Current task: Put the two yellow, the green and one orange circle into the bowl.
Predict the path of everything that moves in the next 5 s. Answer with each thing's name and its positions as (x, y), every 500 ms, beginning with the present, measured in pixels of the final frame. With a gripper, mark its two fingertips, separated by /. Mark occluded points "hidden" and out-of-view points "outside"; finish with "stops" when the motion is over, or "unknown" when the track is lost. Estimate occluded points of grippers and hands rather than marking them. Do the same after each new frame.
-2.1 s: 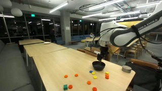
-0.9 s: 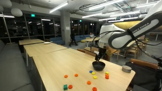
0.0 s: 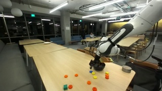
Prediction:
yellow ring: (95, 77) (95, 77) (95, 77) (95, 77) (95, 77) (95, 77) (95, 77) (95, 77) (95, 72) (95, 67) (97, 64)
gripper: (97, 68)/(91, 69) (98, 72)/(91, 72) (98, 74)/(91, 75) (97, 76)/(90, 76) (97, 77)/(89, 77) (99, 78)/(90, 78) (99, 78)/(91, 77) (97, 78)/(93, 77) (97, 76)/(93, 75) (96, 68)/(93, 68) (99, 64)/(96, 64)

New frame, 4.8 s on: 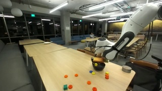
yellow ring: (96, 64) (99, 63) (100, 67) stops
gripper: (97, 65)/(94, 65) (101, 63)/(98, 63) (101, 63)/(96, 63) (94, 64)/(88, 64) (90, 69)/(83, 70) (98, 70)/(92, 71) (99, 71)/(93, 72) (97, 71)/(91, 73) (95, 71)/(89, 73) stops

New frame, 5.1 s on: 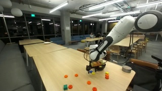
yellow ring: (93, 73) (93, 73) (93, 74) (93, 69) (93, 65) (95, 65) (98, 66) (99, 67) (99, 67) hidden hidden
gripper: (95, 72)/(89, 73) (96, 72)/(89, 74) (94, 73)/(91, 74) (92, 71)/(89, 72) (92, 66)/(89, 66) (95, 62)/(92, 62) (98, 64)/(95, 64) (99, 64)/(93, 65) (94, 61)/(88, 62) (90, 68)/(84, 68) (92, 77)/(87, 78)

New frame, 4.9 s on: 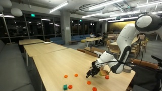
yellow ring: hidden hidden (99, 67) (99, 67) (99, 67) (99, 67) (100, 67) (99, 67) (97, 68) stops
yellow ring: hidden hidden (99, 67) (99, 67) (99, 67) (99, 67) (99, 67) (99, 67) (96, 68) stops
gripper: (92, 77)/(87, 78) (94, 72)/(88, 73) (92, 64)/(87, 65) (90, 63)/(85, 64) (91, 65)/(86, 66) (92, 66)/(87, 68) (93, 67)/(87, 69) (93, 67)/(87, 69) (92, 70)/(86, 71) stops

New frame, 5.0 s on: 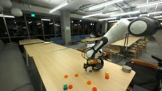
yellow ring: (96, 69) (97, 69) (97, 69) hidden hidden hidden hidden (102, 66) stops
yellow ring: (95, 68) (95, 68) (95, 67) hidden hidden hidden hidden (102, 66) stops
blue ring: (90, 71) (90, 71) (90, 71) (89, 70) (88, 68) (92, 66) (96, 64) (100, 62) (101, 63) (103, 64) hidden
black bowl: (98, 64) (98, 64) (99, 64) (100, 65) (101, 65) stops
gripper: (93, 70)/(86, 71) (93, 70)/(87, 72) (91, 71)/(87, 72) (91, 71)/(88, 71) (89, 68)/(87, 68) (92, 62)/(89, 62) (95, 59)/(92, 59) (102, 62)/(99, 62) (104, 64)/(101, 64) (104, 63)/(99, 63) (98, 62)/(91, 62)

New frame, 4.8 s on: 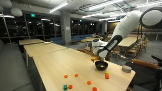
orange ring: (76, 75) (76, 75) (76, 75) (76, 75) (76, 75) (76, 75) (76, 75) (76, 75) (76, 75) (77, 74) (80, 69)
gripper: (100, 62)/(94, 62) (94, 62)/(87, 62) (88, 62)/(82, 64) (82, 64)/(78, 66) (81, 68)/(78, 70) (81, 69)/(78, 73) (79, 70)/(76, 75) (79, 71)/(76, 76) (78, 72)/(75, 76) (78, 73)/(76, 75) (81, 68)/(79, 70)

